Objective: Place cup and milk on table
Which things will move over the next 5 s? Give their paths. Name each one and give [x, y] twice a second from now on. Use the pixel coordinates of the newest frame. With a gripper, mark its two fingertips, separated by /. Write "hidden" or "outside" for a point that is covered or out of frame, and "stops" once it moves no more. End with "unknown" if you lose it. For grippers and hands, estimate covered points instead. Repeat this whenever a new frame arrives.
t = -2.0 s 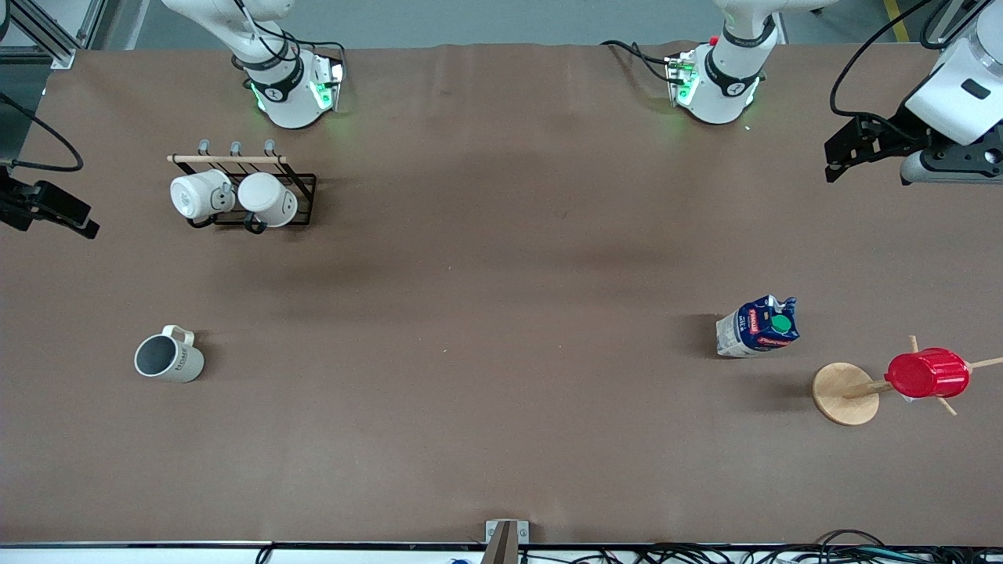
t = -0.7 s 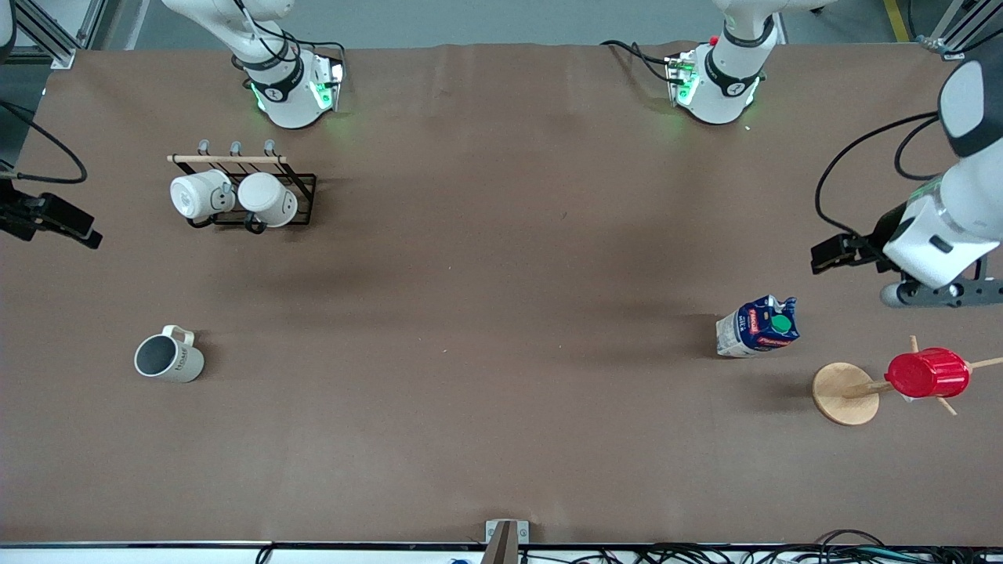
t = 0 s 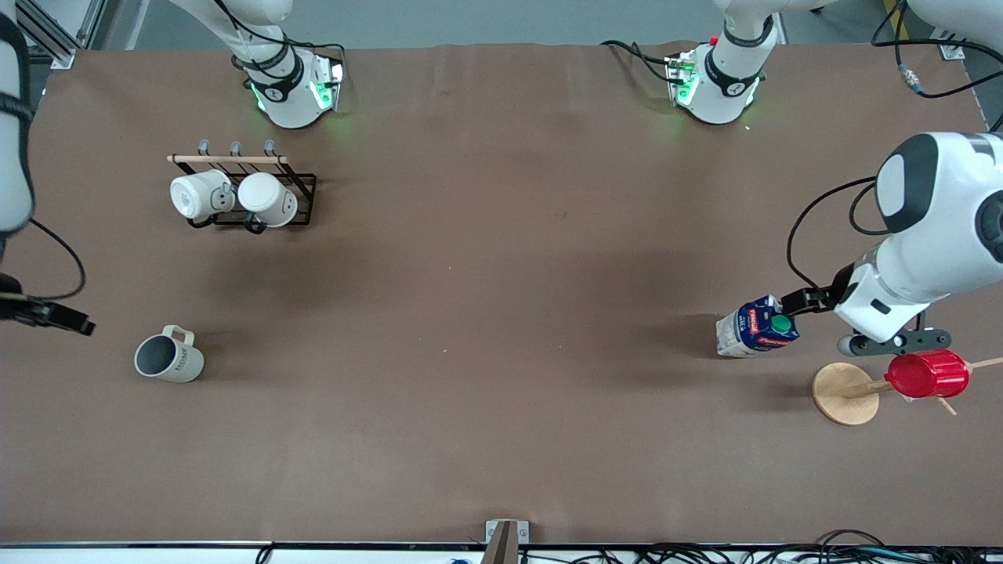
white mug with grey interior: [169, 356] [169, 356] [169, 356] [169, 356] [157, 360] [104, 326] [205, 315] [306, 305] [405, 295] [445, 304] [486, 312]
blue and white milk carton: [757, 327] [757, 327] [757, 327] [757, 327] [757, 327] [757, 327] [753, 330] [748, 333] [743, 335] [709, 331] [675, 328]
robot's left gripper: [790, 312]/[844, 307] [769, 318]/[819, 314] [758, 320]/[807, 316] [755, 320]/[794, 317] [755, 321]/[790, 319] [757, 321]/[781, 320] [759, 322]/[779, 320] [755, 324]/[775, 323] [747, 328]/[768, 327] [727, 328]/[748, 326] [675, 317]/[696, 315]
robot's right gripper: [35, 319]/[86, 328] [85, 354]/[130, 359] [113, 363]/[155, 368] [132, 365]/[154, 367] [134, 361]/[136, 361] [76, 328]/[78, 328] [58, 267]/[61, 267] [149, 277]/[151, 277] [377, 292]/[380, 292] [446, 304]/[448, 304] [470, 310]/[474, 311]

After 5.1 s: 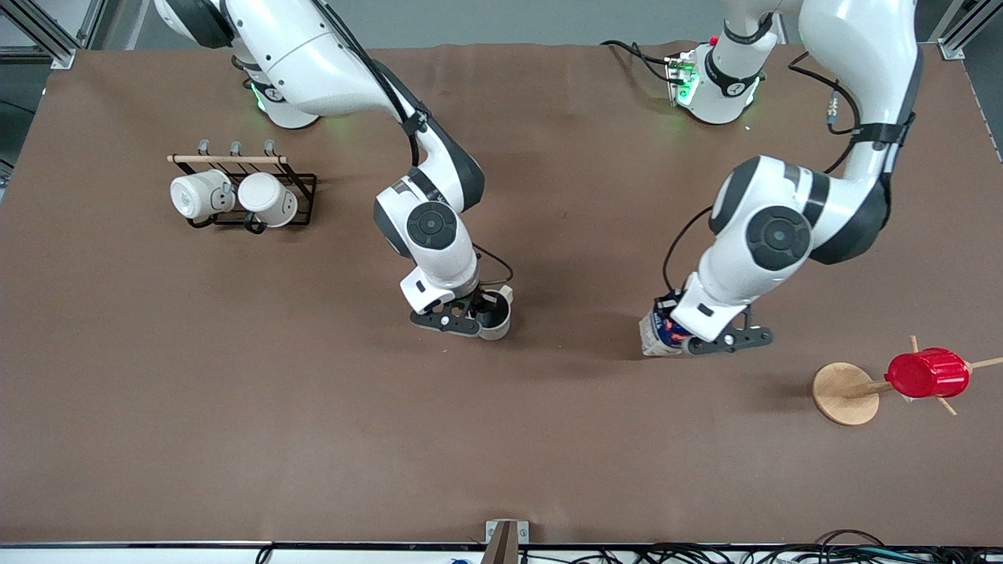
blue and white milk carton: [671, 327] [601, 319] [555, 314] [541, 310] stops
robot's left gripper: [669, 316]/[690, 313] [601, 308]/[621, 304] [542, 306]/[562, 302] [533, 299]/[552, 296] [530, 296]/[552, 292] [541, 301]/[589, 293] [696, 316]/[758, 308] [847, 283]/[914, 285] [836, 205]/[904, 209] [825, 165]/[891, 169] [828, 179]/[894, 183]
robot's right gripper: [469, 310]/[474, 311] [442, 312]/[476, 318] [303, 298]/[356, 307] [139, 289]/[199, 300] [49, 266]/[114, 271] [37, 237]/[103, 241] [41, 237]/[107, 240] [40, 237]/[106, 240] [31, 236]/[96, 239] [10, 231]/[79, 235] [36, 221]/[99, 223]

